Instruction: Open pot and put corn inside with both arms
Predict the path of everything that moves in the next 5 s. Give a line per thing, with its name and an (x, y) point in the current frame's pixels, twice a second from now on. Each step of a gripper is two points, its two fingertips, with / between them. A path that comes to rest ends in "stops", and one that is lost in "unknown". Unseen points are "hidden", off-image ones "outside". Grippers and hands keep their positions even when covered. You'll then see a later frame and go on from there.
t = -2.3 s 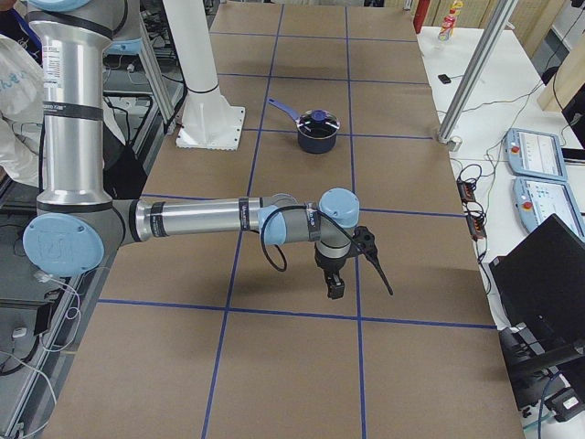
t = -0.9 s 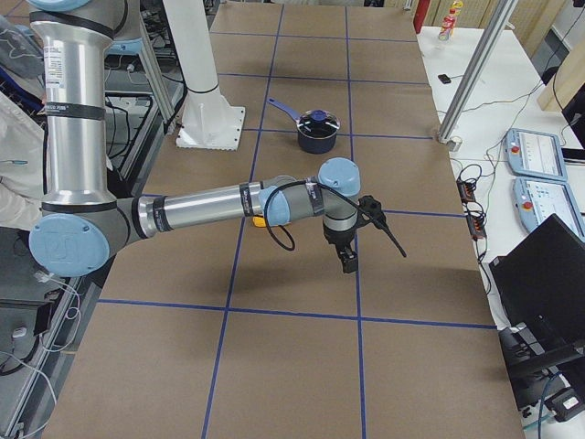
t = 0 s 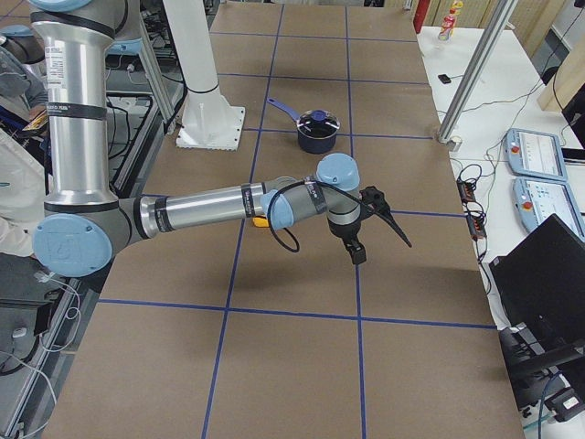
glass lid with blue knob: (318, 121) (318, 121) (318, 121) (318, 121) (318, 121) (318, 121) (318, 121) (317, 111) (316, 92) (314, 73) (313, 51)
robot's left gripper: outside (340, 16)/(337, 21) (338, 48)/(338, 55) (333, 79)/(335, 90) (323, 102)/(324, 114) (319, 108)/(320, 121) (319, 111)/(319, 122) (319, 113)/(319, 122) (317, 103)/(317, 112) (315, 65)/(312, 74) (319, 40)/(314, 47)

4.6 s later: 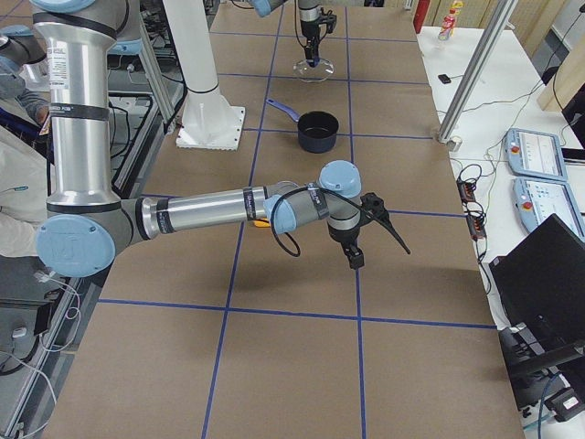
glass lid with blue knob: (314, 69) (313, 47) (309, 43) (306, 48) stops
robot's left gripper: (316, 59)/(312, 67) (319, 36)/(313, 43) (313, 35)/(307, 40) (309, 42)/(303, 46) (311, 41)/(305, 46) (313, 39)/(305, 45) (321, 26)/(315, 33) (329, 1)/(323, 8) outside/(321, 2) stops
robot's right gripper: (339, 240)/(354, 265) (339, 240)/(353, 265) (338, 240)/(353, 266) (339, 240)/(353, 265) (339, 240)/(353, 265) (339, 239)/(353, 264) (339, 228)/(351, 253) (334, 214)/(343, 238) (318, 207)/(323, 230) (293, 207)/(295, 228) (284, 211)/(286, 230)

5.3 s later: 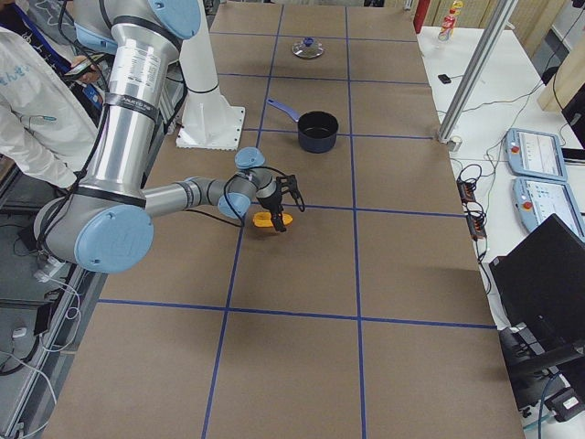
yellow corn cob: (272, 219) (272, 218) (286, 194) (302, 168) (318, 128) (318, 127) (318, 129) stops
robot's right gripper: (281, 212)/(284, 231) (278, 212)/(280, 224) (282, 206)/(283, 215) (307, 167)/(309, 174) (324, 126)/(325, 133) (329, 117)/(330, 123) (325, 116)/(325, 127) (336, 114)/(337, 128) (366, 140)/(374, 156) (376, 188)/(389, 207) (351, 248)/(363, 275)

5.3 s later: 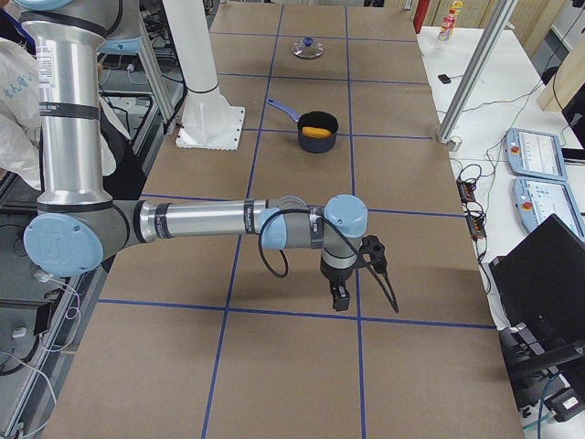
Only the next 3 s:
robot's right gripper: (327, 276)/(335, 307) (318, 283)/(324, 315) (313, 286)/(319, 318) (313, 284)/(319, 316) (314, 280)/(320, 312) stops

